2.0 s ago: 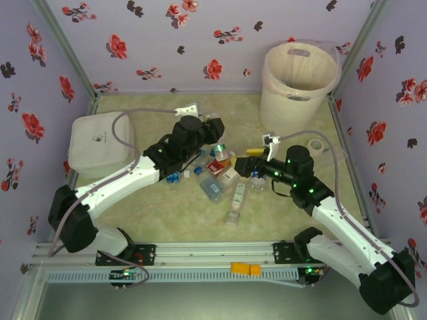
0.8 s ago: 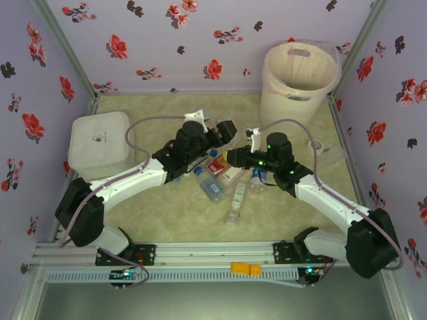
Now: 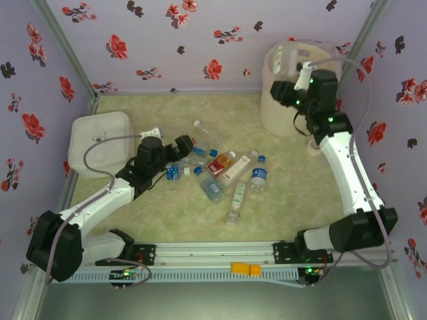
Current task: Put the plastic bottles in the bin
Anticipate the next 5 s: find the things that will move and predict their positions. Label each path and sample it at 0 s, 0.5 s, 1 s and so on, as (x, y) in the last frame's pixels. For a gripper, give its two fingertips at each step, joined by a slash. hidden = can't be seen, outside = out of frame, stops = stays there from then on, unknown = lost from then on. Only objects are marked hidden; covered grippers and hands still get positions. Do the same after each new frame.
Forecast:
clear bottle with green and white label: (285, 69) (298, 63) hidden hidden hidden hidden hidden hidden hidden hidden hidden
white-capped bottle with blue label: (170, 173) (170, 173) (170, 173) (170, 173) (170, 173) (170, 173) (170, 173) (173, 167) (193, 145) (209, 148) (214, 146)
robot's left gripper: (172, 147)/(189, 137) (164, 175)/(181, 164) (159, 178)/(175, 164) (161, 171)/(172, 152) (166, 175)/(173, 153) (160, 177)/(164, 155) (161, 180)/(164, 161) (161, 170)/(165, 157) (187, 135)/(195, 125) (202, 140)/(212, 133) (211, 143)/(221, 136)
robot's right gripper: (277, 81)/(286, 82) (292, 70)/(302, 72) (293, 69)/(313, 73) (291, 71)/(319, 76) (259, 119)/(282, 120) (230, 158)/(250, 155) (225, 160)/(245, 157) (225, 158)/(244, 154) (218, 156)/(234, 149) (213, 157)/(226, 150) (213, 155)/(222, 150)

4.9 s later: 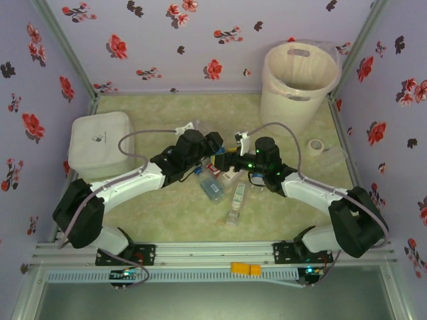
white-capped bottle with blue label: (213, 146) (216, 147) (242, 122) (292, 57) (292, 65) hidden (294, 85) stops
blue-capped bottle with blue label: (259, 175) (259, 175) (259, 175) (259, 175) (259, 175) (259, 175) (259, 175) (260, 175) (261, 175) (267, 174) (273, 145)
robot's left gripper: (210, 142)/(220, 135) (207, 144)/(223, 132) (152, 132)/(167, 117) (143, 159)/(162, 146) (145, 165)/(164, 153) (147, 164)/(168, 156) (158, 162)/(180, 157) (177, 164)/(198, 162) (178, 160)/(200, 158) (182, 152)/(204, 149) (183, 149)/(205, 145)
robot's right gripper: (212, 155)/(223, 150) (215, 155)/(221, 152) (239, 125)/(248, 124) (286, 58)/(299, 60) (288, 68)/(303, 73) (289, 55)/(314, 63) (257, 109)/(283, 110) (257, 165)/(280, 171) (255, 169)/(274, 174) (263, 176)/(273, 179) (267, 152)/(279, 155)

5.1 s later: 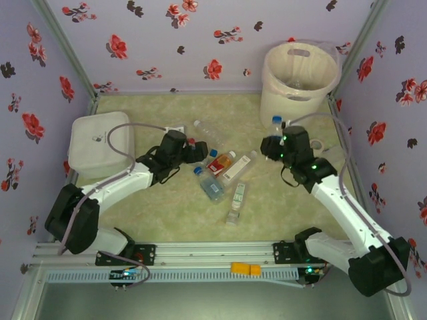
blue-capped bottle with blue label: (274, 138) (288, 70) (289, 56) (284, 72) (280, 79) stops
pale blue bottle with white cap: (187, 157) (187, 157) (187, 157) (187, 157) (187, 157) (187, 157) (187, 157) (187, 157) (183, 157) (171, 149) (170, 126)
robot's left gripper: (182, 148)/(204, 144) (170, 159)/(191, 154) (163, 168)/(184, 162) (158, 172)/(179, 165) (160, 163)/(179, 151) (169, 165)/(181, 146) (176, 164)/(185, 144) (178, 165)/(185, 149) (176, 161)/(180, 150) (161, 147)/(164, 137) (164, 125)/(171, 119)
robot's right gripper: (268, 138)/(280, 141) (283, 66)/(296, 69) (287, 47)/(299, 51) (284, 51)/(308, 58) (275, 65)/(302, 69) (246, 130)/(269, 131) (243, 134)/(265, 135) (242, 139)/(264, 139) (239, 141)/(261, 141) (236, 142)/(256, 141) (213, 142)/(227, 138)

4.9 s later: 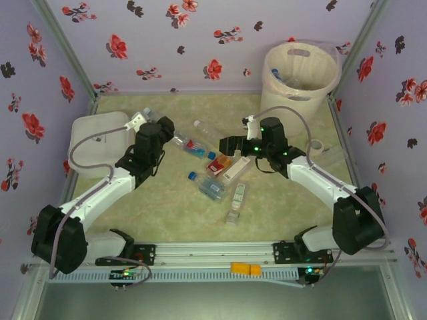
pale blue bottle with white cap: (165, 127) (190, 125) (196, 129) (197, 129) (213, 113) (272, 63) (306, 64) hidden hidden (315, 84) (315, 84)
robot's left gripper: (159, 125)/(166, 118) (187, 123)/(194, 118) (197, 127)/(204, 121) (183, 126)/(197, 114) (164, 143)/(180, 131) (167, 165)/(185, 154) (187, 167)/(206, 160) (185, 165)/(204, 157) (168, 155)/(188, 147) (165, 171)/(182, 160) (162, 173)/(179, 161)
robot's right gripper: (218, 141)/(234, 139) (199, 146)/(212, 140) (199, 144)/(207, 141) (199, 143)/(206, 141) (214, 126)/(222, 124) (267, 76)/(278, 76) (298, 69)/(315, 74) (294, 66)/(320, 73) (258, 129)/(283, 132) (235, 186)/(257, 190) (231, 191)/(249, 195)

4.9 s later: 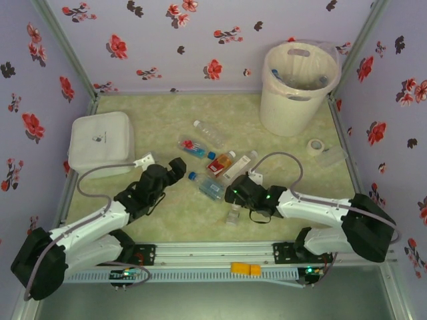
slim clear bottle with white and green label: (237, 203) (240, 203) (253, 167) (267, 131) (284, 93) (300, 68) (299, 74) (303, 81) stops
robot's left gripper: (163, 171)/(180, 159) (160, 176)/(177, 164) (158, 175)/(176, 163) (156, 155)/(176, 145) (173, 151)/(193, 143) (175, 160)/(195, 152) (171, 166)/(191, 157) (177, 173)/(195, 162) (191, 192)/(210, 179) (195, 191)/(212, 175) (196, 187)/(210, 173)
robot's right gripper: (231, 191)/(250, 195) (233, 193)/(246, 196) (237, 186)/(249, 188) (254, 146)/(267, 148) (282, 75)/(295, 79) (304, 47)/(315, 55) (299, 40)/(320, 53) (276, 69)/(302, 76) (249, 142)/(274, 141) (251, 159)/(275, 159) (250, 159)/(273, 160)

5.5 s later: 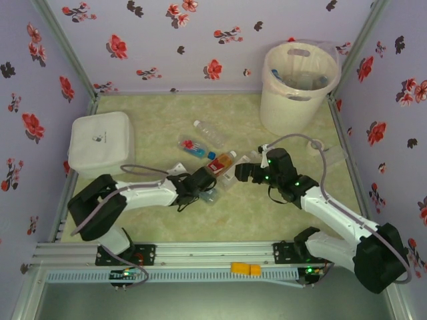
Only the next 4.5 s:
square bluish bottle with blue cap: (202, 189) (204, 162) (211, 159) (236, 126) (261, 93) (282, 67) (285, 70) (289, 73) stops
robot's left gripper: (191, 185)/(201, 175) (191, 155)/(202, 146) (201, 151)/(212, 144) (195, 151)/(214, 139) (148, 148)/(163, 134) (156, 177)/(171, 162) (175, 168)/(194, 158) (175, 164)/(194, 154) (172, 154)/(191, 141) (182, 151)/(198, 134)
robot's right gripper: (238, 165)/(259, 165) (222, 172)/(238, 167) (211, 172)/(222, 166) (211, 171)/(218, 168) (237, 139)/(248, 137) (284, 69)/(297, 71) (285, 69)/(306, 73) (293, 63)/(320, 69) (259, 128)/(282, 131) (234, 162)/(253, 163)

